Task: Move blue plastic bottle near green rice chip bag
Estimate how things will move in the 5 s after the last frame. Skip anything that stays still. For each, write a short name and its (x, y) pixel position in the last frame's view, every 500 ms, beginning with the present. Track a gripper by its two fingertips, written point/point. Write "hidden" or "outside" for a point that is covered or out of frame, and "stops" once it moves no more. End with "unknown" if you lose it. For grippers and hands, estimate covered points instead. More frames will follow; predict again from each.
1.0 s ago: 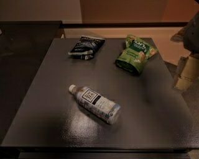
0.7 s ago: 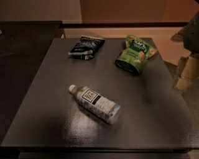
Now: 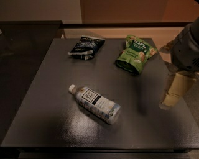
blue-labelled plastic bottle: (96, 104) (96, 104) (96, 104) (96, 104) (96, 104) (96, 104) (96, 104) (101, 99) (108, 87) (116, 72) (121, 67)
robot gripper with tan fingers: (164, 107)/(161, 50) (145, 118)/(148, 61) (124, 125)/(135, 73) (109, 129)/(122, 82) (98, 135)/(113, 89) (96, 134)/(111, 95) (101, 124)/(111, 105) (108, 117)/(117, 99) (117, 106)/(126, 88) (126, 89)/(134, 72) (131, 83)/(139, 67)

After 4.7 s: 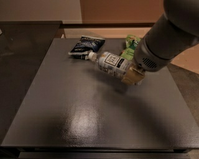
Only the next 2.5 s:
blue-labelled plastic bottle: (118, 67) (123, 67) (126, 69) (128, 72) (129, 73) (129, 75)
robot gripper with tan fingers: (128, 84)/(136, 68) (133, 83)/(140, 66) (136, 83)/(143, 67) (138, 85)/(144, 69) (138, 87)/(145, 71) (139, 88)/(145, 72)

